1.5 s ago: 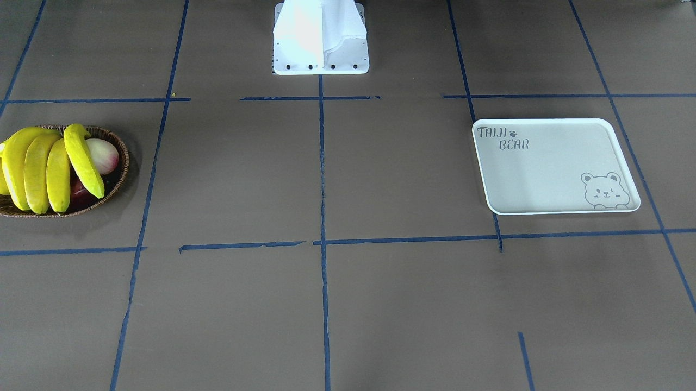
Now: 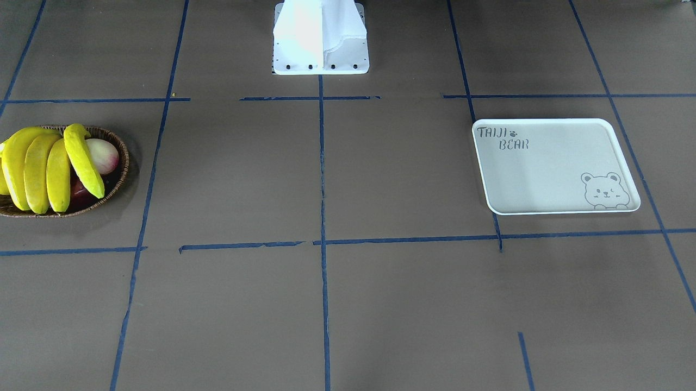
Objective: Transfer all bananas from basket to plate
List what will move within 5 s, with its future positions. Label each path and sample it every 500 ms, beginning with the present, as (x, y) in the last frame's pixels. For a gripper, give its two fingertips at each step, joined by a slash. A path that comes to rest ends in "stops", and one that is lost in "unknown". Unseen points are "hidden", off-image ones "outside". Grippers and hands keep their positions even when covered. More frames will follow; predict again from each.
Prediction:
slim yellow banana: (83, 161) (83, 161) (83, 161) (83, 161) (83, 161) (83, 161) (82, 159) (81, 157) (112, 156) (190, 156) (256, 147)
robot's left gripper: outside outside outside outside outside outside outside outside outside outside (621, 188)/(593, 184)
robot's right gripper: outside outside (38, 139)/outside (83, 131)/(44, 144) (96, 132)/(59, 144) (96, 134)/(62, 146) (93, 137)/(67, 145) (82, 138)/(67, 143) (98, 132)/(83, 138) (190, 142)/(177, 147) (279, 114)/(266, 120)

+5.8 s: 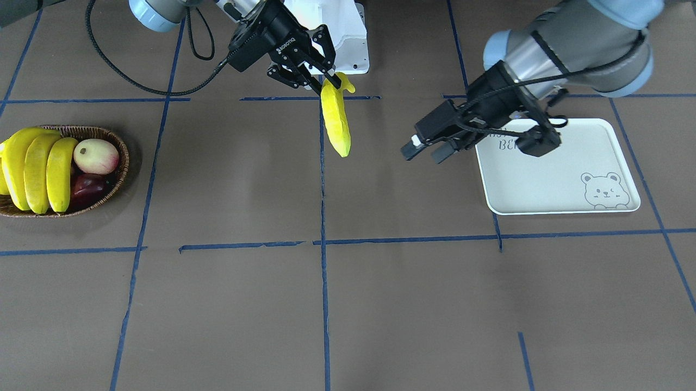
slim yellow banana: (335, 114) (339, 111) (343, 109) (343, 109) (375, 120) (426, 137) (477, 153) (525, 163) (572, 168) (604, 172) (596, 174)
robot's left gripper: (432, 160)/(405, 155) (375, 145)/(344, 138) (356, 132)/(324, 126) (349, 129)/(320, 123) (338, 128)/(326, 126) (342, 131)/(331, 130) (428, 166)/(418, 167) (568, 186)/(559, 188) (614, 190)/(604, 194) (611, 189)/(601, 192) (606, 185)/(589, 190)
robot's right gripper: (341, 86)/(327, 94) (345, 80)/(332, 89) (346, 79)/(333, 88) (346, 79)/(333, 88) (346, 78)/(333, 87) (352, 62)/(318, 87) (329, 77)/(293, 99) (262, 108)/(221, 121) (248, 117)/(207, 128) stops

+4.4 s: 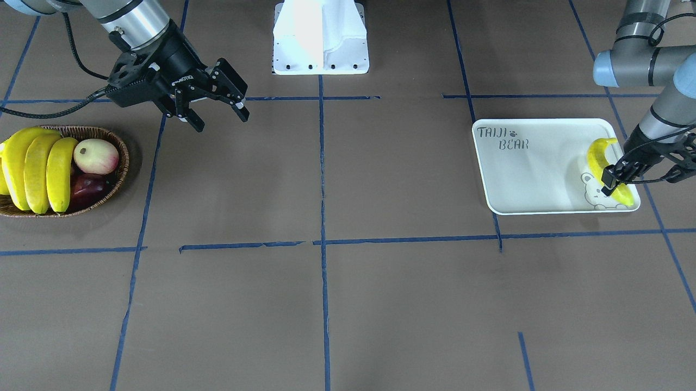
slim yellow banana: (606, 172) (598, 173) (590, 175) stops
thick yellow banana: (17, 164) (17, 164) (17, 164) (17, 164) (17, 164) (17, 164) (17, 164) (17, 164) (18, 164) (18, 163) (32, 167)
robot's left gripper: (615, 190)/(605, 194) (603, 187)/(592, 190) (614, 180)/(583, 185) (632, 177)/(598, 175) (626, 174)/(593, 173) (621, 175)/(589, 174) stops
robot's right gripper: (246, 119)/(205, 129) (244, 118)/(203, 128) (220, 124)/(178, 134) (112, 129)/(68, 138) (27, 118)/outside (10, 134)/outside (10, 141)/outside (24, 140)/outside (32, 142)/(5, 143) (32, 142)/(19, 143) (17, 140)/(4, 141)

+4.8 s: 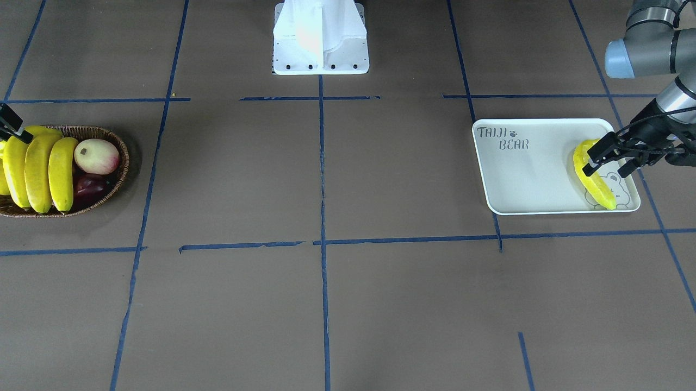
thick yellow banana: (19, 163) (49, 172) (80, 181) (121, 187) (205, 175) (290, 164) (298, 161) (302, 158) (305, 156) (328, 164) (417, 162)
robot's left gripper: (618, 176)/(585, 174) (618, 175)/(585, 174) (594, 183)/(561, 179) (494, 186)/(464, 185) (413, 170)/(383, 171) (363, 165)/(331, 167) (330, 159)/(297, 161) (317, 156)/(284, 156) (305, 159)/(288, 159) (317, 168)/(304, 169) (424, 189)/(412, 193)
robot's right gripper: (31, 141)/(18, 142) outside (12, 135)/outside (136, 157)/(123, 164) (250, 150)/(235, 157) (297, 135)/(282, 142) (304, 128)/(289, 136) (306, 125)/(291, 133) (306, 123)/(290, 132) (309, 110)/(272, 129) (287, 92)/(246, 109)

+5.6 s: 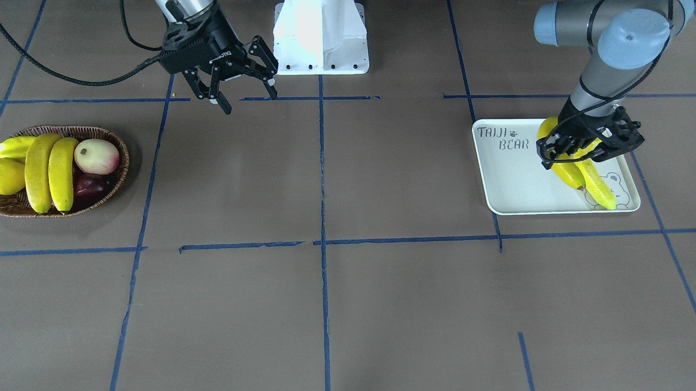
thick yellow banana: (558, 154) (559, 166) (561, 177) stops
robot's left gripper: (559, 162)/(545, 166) (575, 176)/(562, 181) (581, 178)/(557, 187) (566, 161)/(530, 169) (552, 156)/(515, 162) (538, 160)/(502, 165) (529, 159)/(493, 164) stops
robot's right gripper: (274, 98)/(232, 112) (274, 103)/(232, 116) (271, 105)/(228, 118) (227, 117)/(184, 128) (139, 122)/(95, 132) (47, 128)/outside (21, 141)/outside (35, 142)/outside (48, 141)/(5, 147) (48, 144)/(8, 149) (49, 144)/(12, 149)

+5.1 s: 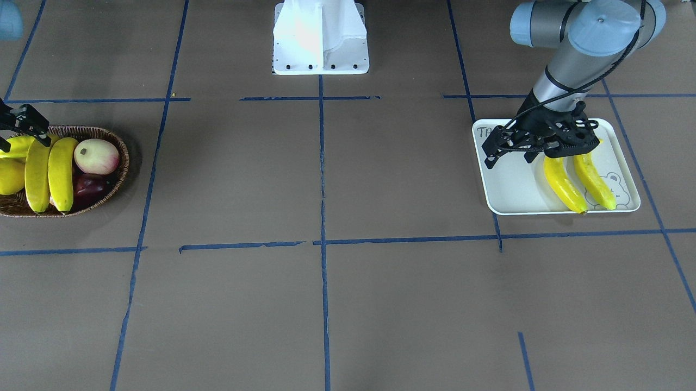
yellow banana: (37, 173) (37, 173) (37, 173) (37, 173) (36, 173) (36, 173) (34, 173) (26, 174) (11, 174) (38, 172) (170, 167)
robot's left gripper: (525, 161)/(488, 166) (525, 161)/(489, 166) (525, 161)/(488, 166) (525, 161)/(488, 166) (525, 162)/(489, 167) (524, 162)/(488, 166) (524, 162)/(488, 166) (524, 162)/(487, 167) (522, 163)/(485, 167) (509, 166)/(473, 171) (471, 175)/(438, 178)
robot's right gripper: (49, 144)/(12, 149) (51, 144)/(15, 150) (51, 144)/(14, 150) (52, 144)/(15, 150) (52, 145)/(16, 150) (50, 145)/(19, 149) (47, 148)/(24, 151) (42, 147)/(24, 150) outside (34, 153)/(17, 158) (196, 155)/(179, 160)

